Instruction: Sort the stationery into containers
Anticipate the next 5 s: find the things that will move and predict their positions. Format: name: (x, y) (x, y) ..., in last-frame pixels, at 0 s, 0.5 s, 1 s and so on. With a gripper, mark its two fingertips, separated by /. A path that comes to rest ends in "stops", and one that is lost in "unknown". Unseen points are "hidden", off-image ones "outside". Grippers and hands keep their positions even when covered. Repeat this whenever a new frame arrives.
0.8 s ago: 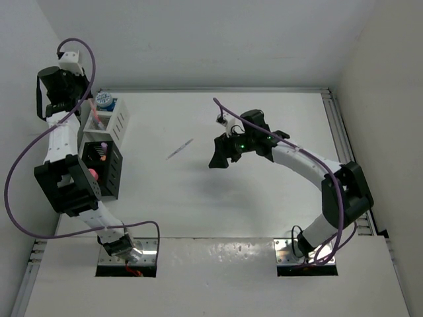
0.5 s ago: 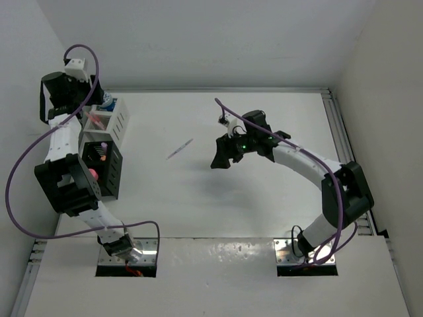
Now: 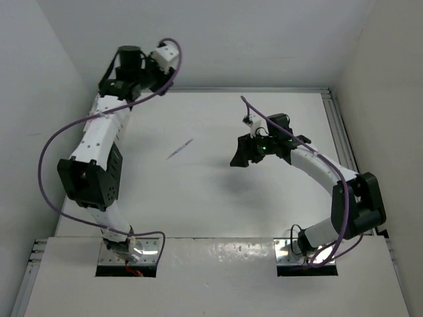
clear blue pen: (180, 149) (180, 149) (180, 149) (177, 148) (165, 131) (121, 96) (81, 105) (88, 111) (95, 117) (98, 122) hidden
robot's left gripper: (162, 75)/(171, 83) (188, 132)/(193, 138) (188, 135)/(193, 141) (187, 139)/(190, 143) (188, 142)/(189, 142) (114, 68)/(115, 69) (70, 92)/(71, 91) (79, 93)/(80, 93) (86, 100)/(88, 99) (72, 79)/(96, 81) (151, 123)/(167, 133)
robot's right gripper: (231, 163)/(240, 159) (240, 171)/(249, 167) (240, 171)/(249, 168) (240, 172)/(248, 169) (240, 172)/(249, 170) (240, 174)/(249, 170) (239, 173)/(247, 170) (239, 177)/(247, 174) (239, 179)/(247, 176) (253, 154)/(263, 153) (288, 145)/(307, 146)

